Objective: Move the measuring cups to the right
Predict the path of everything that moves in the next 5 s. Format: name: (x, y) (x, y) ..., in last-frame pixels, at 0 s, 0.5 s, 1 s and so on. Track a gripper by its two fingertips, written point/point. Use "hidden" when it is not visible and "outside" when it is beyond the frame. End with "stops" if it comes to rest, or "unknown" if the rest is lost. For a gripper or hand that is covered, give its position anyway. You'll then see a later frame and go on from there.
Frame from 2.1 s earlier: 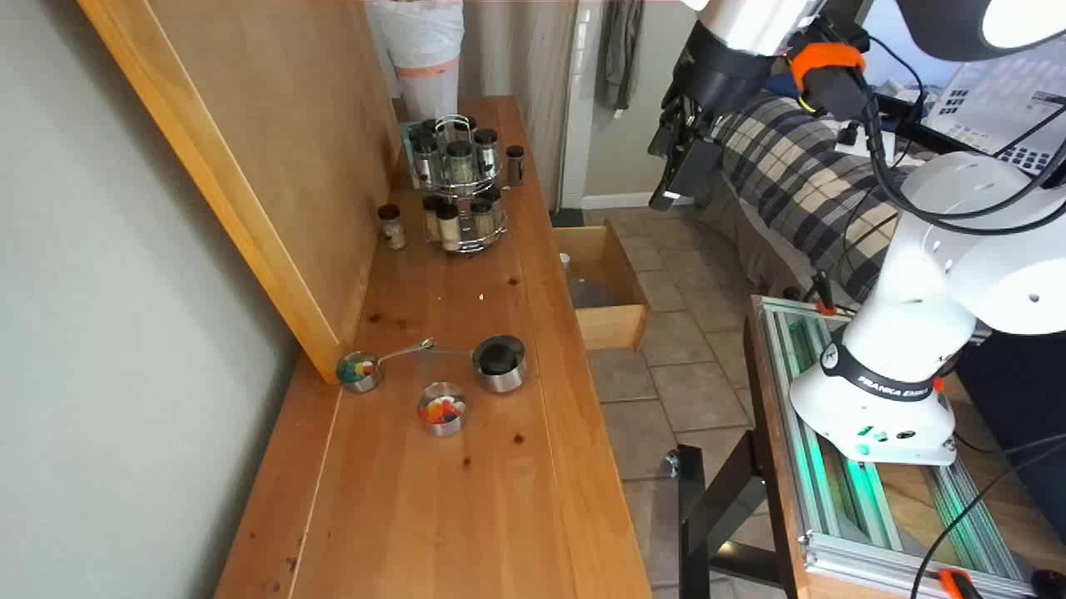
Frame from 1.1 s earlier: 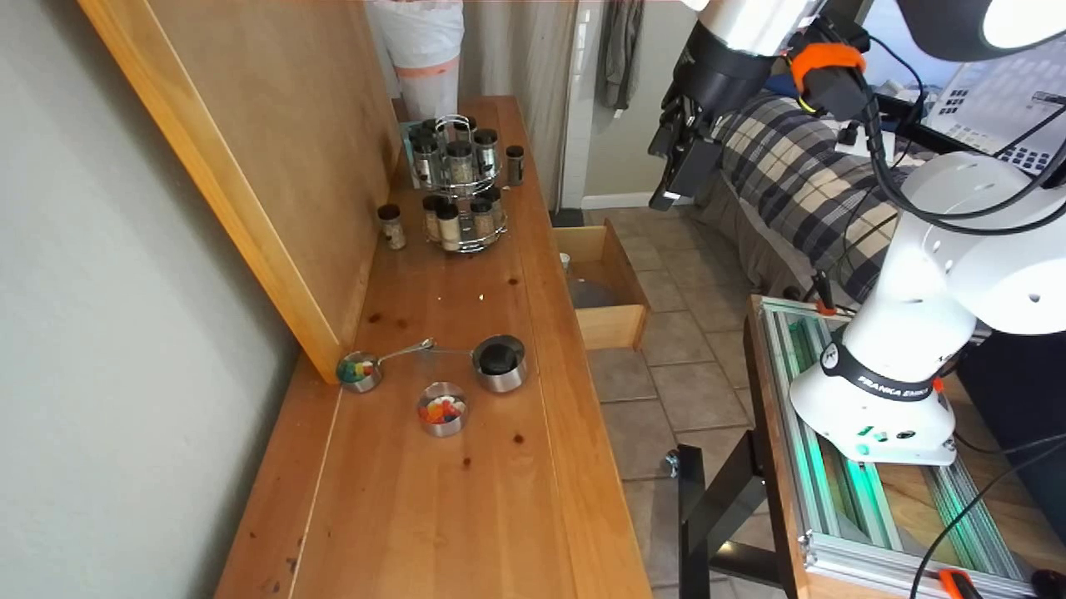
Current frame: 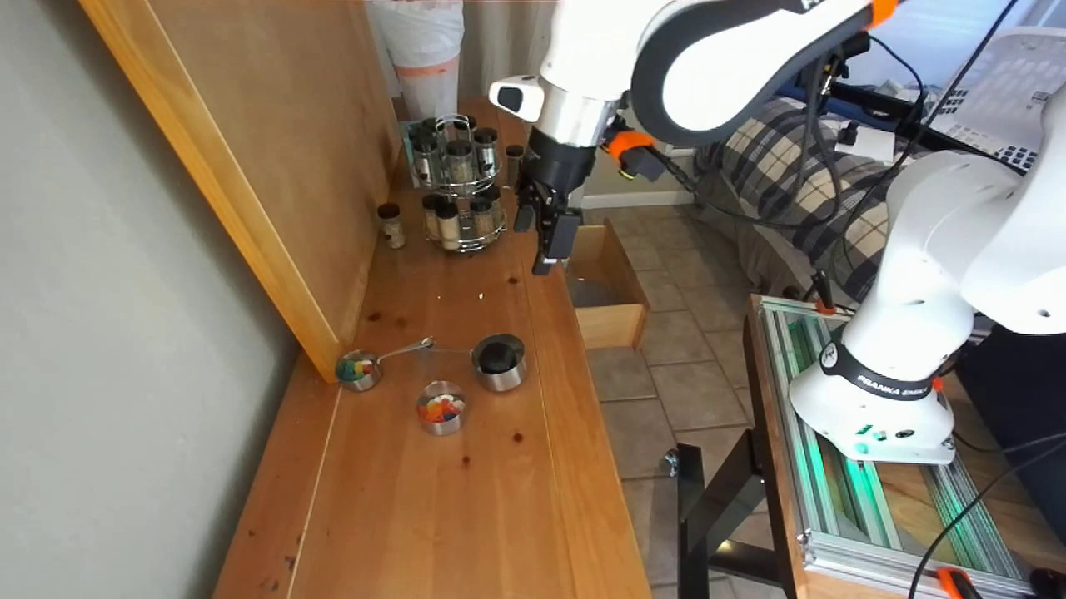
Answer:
gripper: (520, 233)/(538, 272) (496, 284)/(514, 321) (488, 292)/(504, 329) (484, 291)/(500, 328) (455, 301)/(472, 333) (414, 329)/(427, 358) (414, 349)/(425, 373) (423, 348)/(430, 364) (419, 354)/(415, 364) (420, 362)/(409, 369) (419, 365)/(408, 368)

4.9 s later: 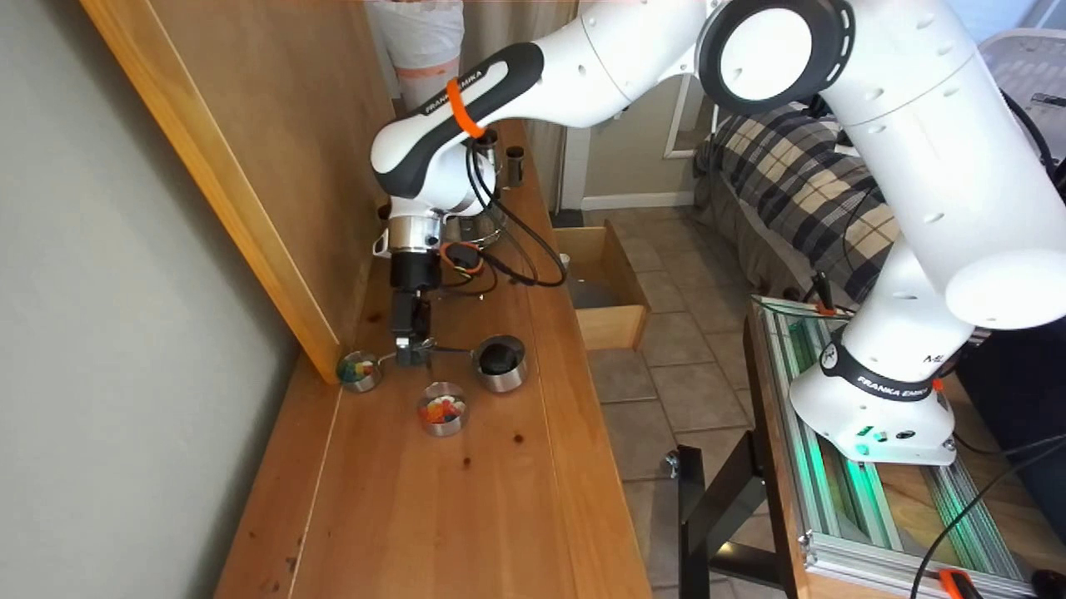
set of metal measuring cups: (436, 379) (438, 381) (442, 382) (449, 384) (450, 386) (449, 387) (447, 389) (446, 394) (444, 405) (442, 408) (435, 410)
gripper: (420, 363)/(407, 366) (419, 372)/(413, 372) (420, 376)/(419, 376) (428, 378)/(427, 378) (435, 377)/(426, 375) (438, 375)/(432, 373) (439, 374)/(434, 372) (438, 373)/(435, 372) (438, 374)/(436, 372) (435, 377)/(432, 375) (427, 378)/(424, 375)

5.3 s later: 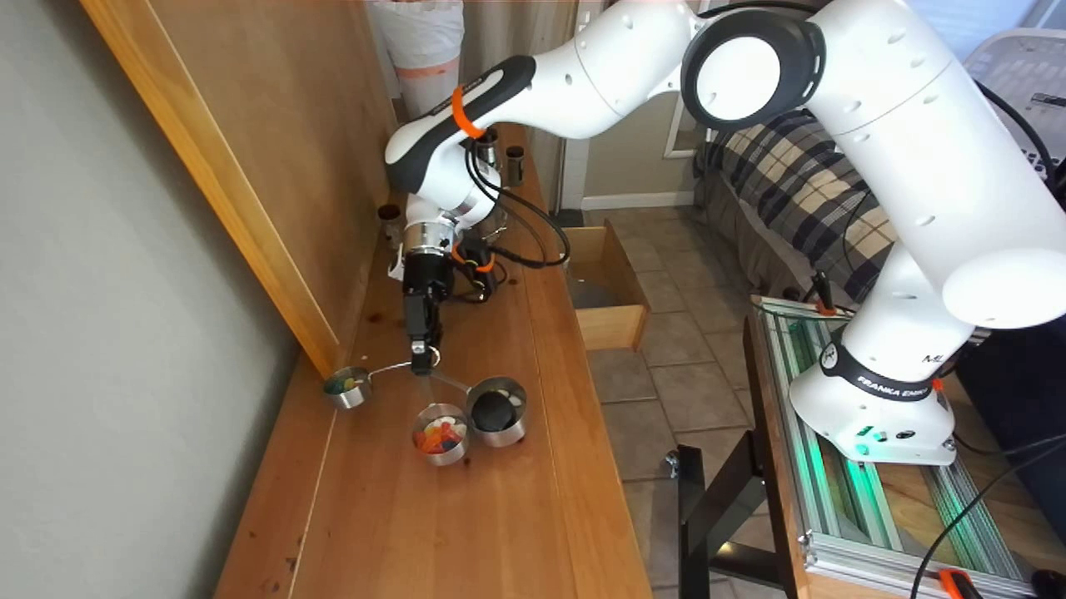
set of metal measuring cups: (431, 411) (430, 413) (430, 405) (441, 382) (475, 324) (504, 251) (521, 178) (530, 158) (505, 136) (501, 129) (497, 122)
gripper: (426, 377)/(423, 374) (424, 379)/(421, 376) (418, 376)/(416, 373) (429, 348)/(426, 344) (466, 291)/(464, 286) (502, 208)/(500, 200) (523, 158)/(521, 150) (531, 134)/(529, 126) (522, 116)/(519, 108) (517, 104)/(515, 95) (518, 103)/(515, 94)

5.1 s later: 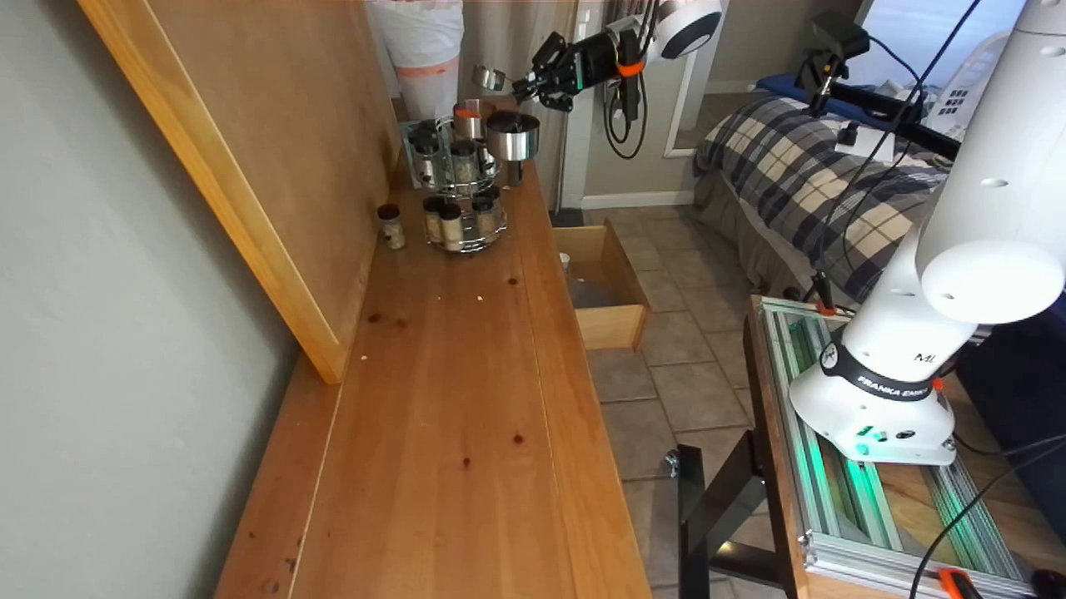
set of metal measuring cups: (496, 120) (496, 116) (494, 79) (484, 49) (477, 53) (474, 74) (472, 97) (469, 121) (466, 135) stops
gripper: (518, 103)/(515, 94) (517, 104)/(515, 95) (518, 66)/(516, 56) (515, 35)/(513, 26) (513, 48)/(511, 40) (521, 64)/(520, 57) (518, 88)/(516, 82) (509, 113)/(507, 107) (513, 135)/(511, 129) (514, 137)/(512, 132) (511, 148)/(509, 143)

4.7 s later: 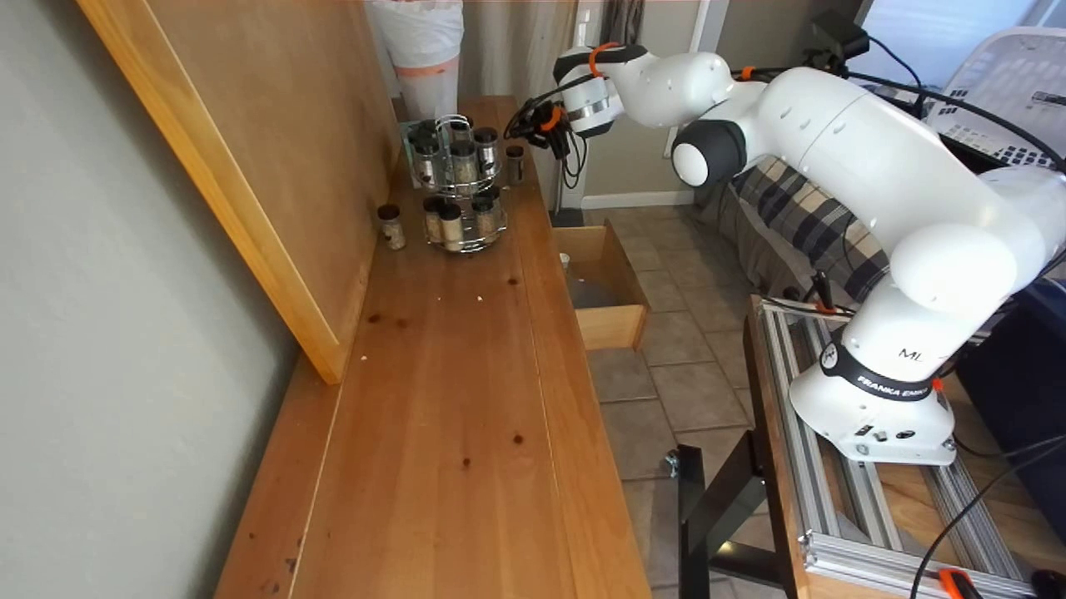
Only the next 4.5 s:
gripper: (514, 138)/(512, 133) (506, 152)/(504, 147) (502, 154)/(499, 150) (502, 159)/(499, 154) (508, 171)/(495, 155) (518, 166)/(498, 143) (528, 144)/(507, 122) (546, 85)/(526, 63) (543, 61)/(529, 46) (532, 64)/(527, 58)

